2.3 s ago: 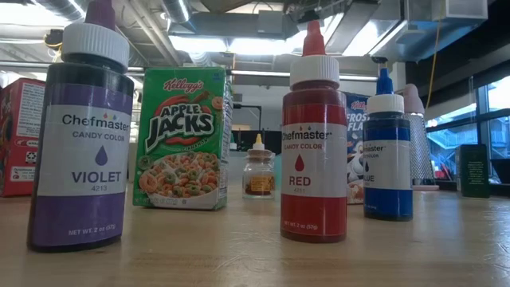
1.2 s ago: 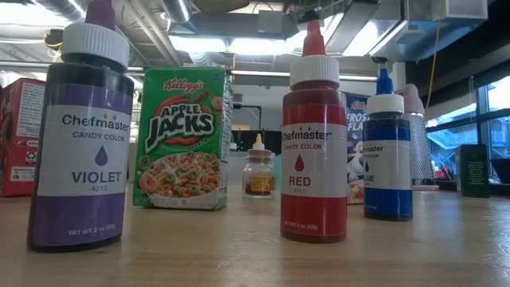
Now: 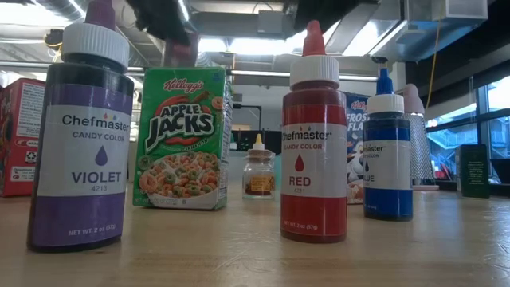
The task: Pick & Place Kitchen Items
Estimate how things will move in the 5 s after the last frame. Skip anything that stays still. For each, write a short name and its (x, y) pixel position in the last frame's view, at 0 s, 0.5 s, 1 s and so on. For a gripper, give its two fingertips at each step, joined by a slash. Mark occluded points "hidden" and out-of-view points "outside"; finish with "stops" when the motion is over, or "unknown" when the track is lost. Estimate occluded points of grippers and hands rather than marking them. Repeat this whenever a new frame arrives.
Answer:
robot's left gripper: (183, 48)/(189, 45) (187, 85)/(196, 81) (179, 105)/(192, 101) (177, 123)/(191, 122) (178, 135)/(193, 135) (182, 139)/(196, 142) (185, 132)/(198, 135) (186, 136)/(196, 140) (189, 138)/(198, 141) (190, 138)/(199, 142) (185, 140)/(195, 142)
robot's right gripper: (297, 32)/(315, 37) (309, 41)/(326, 40) (308, 45)/(325, 41) stops

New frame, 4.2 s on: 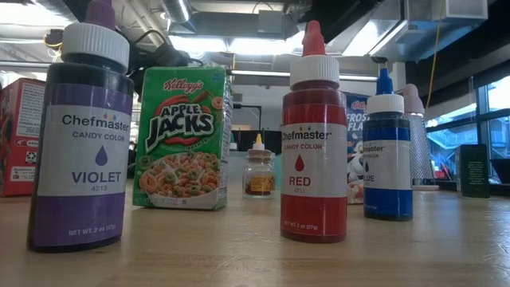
robot's left gripper: (190, 138)/(199, 141) (188, 138)/(197, 141) (184, 141)/(195, 144) (186, 157)/(197, 160) (186, 155)/(199, 158) (188, 133)/(202, 133) (188, 141)/(201, 143) (189, 145)/(203, 146) (196, 142)/(206, 146) stops

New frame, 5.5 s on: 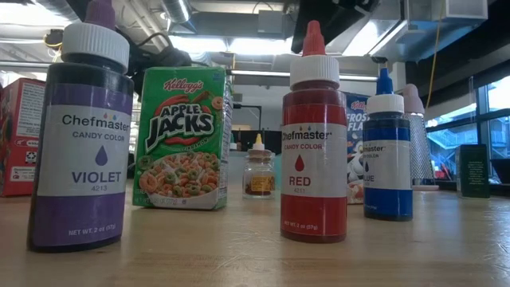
robot's left gripper: (201, 145)/(210, 146) (201, 146)/(209, 147) (201, 145)/(210, 147) (201, 146)/(209, 147) (202, 146)/(208, 147) (202, 146)/(208, 147) (202, 136)/(208, 136) (200, 85)/(203, 80) (170, 14)/outside outside outside
robot's right gripper: (294, 52)/(314, 50) (295, 55)/(314, 53) (295, 55)/(314, 53) (294, 54)/(313, 53) (294, 54)/(313, 53) (294, 54)/(313, 53) (294, 54)/(313, 53) (292, 53)/(313, 53) (262, 33)/(282, 40) outside outside

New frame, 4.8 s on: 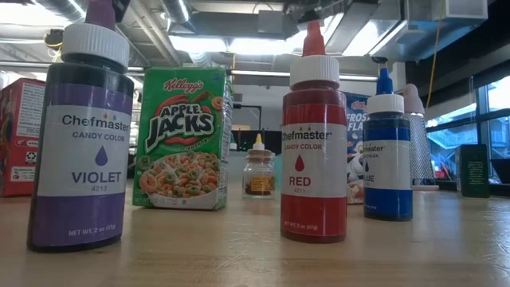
blue Frosted Flakes cereal box: (363, 148) (363, 148) (363, 148) (363, 148) (363, 148) (363, 148) (363, 148) (363, 148) (363, 148) (363, 148) (359, 133)
robot's right gripper: outside outside outside/(270, 10) (340, 39)/(328, 56) (354, 63)/(338, 67) (357, 73)/(342, 82) (369, 86)/(346, 95) (371, 123)/(344, 125) (365, 123)/(342, 125) (360, 123)/(341, 125) (360, 119)/(352, 122)

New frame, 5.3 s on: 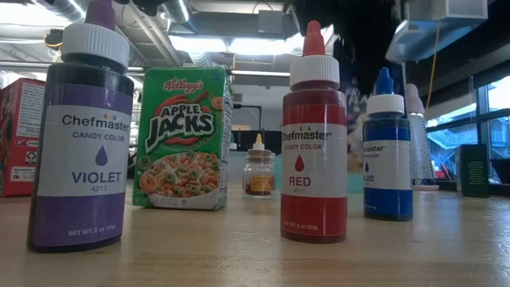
blue Frosted Flakes cereal box: (356, 121) (342, 98) (339, 97) (345, 120) (344, 142) (345, 154) stops
robot's left gripper: outside outside outside outside (179, 2)/outside (179, 4)/outside (178, 5)/outside (178, 5)/outside (177, 8)/outside (176, 17)/(163, 9) (176, 16)/(163, 9)
robot's right gripper: (362, 92)/(360, 95) (328, 59)/(333, 61) (328, 80)/(335, 80) (343, 113)/(349, 112) (341, 132)/(348, 131) (335, 139)/(342, 138) (336, 139)/(347, 138) (332, 139)/(350, 137) (333, 124)/(350, 122) (332, 91)/(348, 90) (324, 50)/(339, 48)

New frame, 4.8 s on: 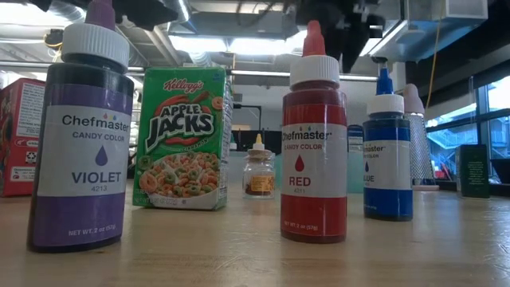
robot's left gripper: (176, 16)/(163, 9) (177, 13)/(164, 7) (191, 38)/(172, 31) (199, 73)/(175, 66) (208, 109)/(182, 108) (213, 122)/(190, 117) (215, 122)/(191, 117) (218, 130)/(194, 125) (214, 129)/(199, 126) (209, 129)/(200, 127) (213, 89)/(207, 87)
robot's right gripper: (330, 73)/(344, 72) (319, 21)/(334, 20) (323, 38)/(339, 33) (322, 42)/(338, 36) (321, 42)/(337, 37) (319, 43)/(336, 38) (320, 43)/(336, 38) (319, 43)/(336, 38) (318, 43)/(334, 37) stops

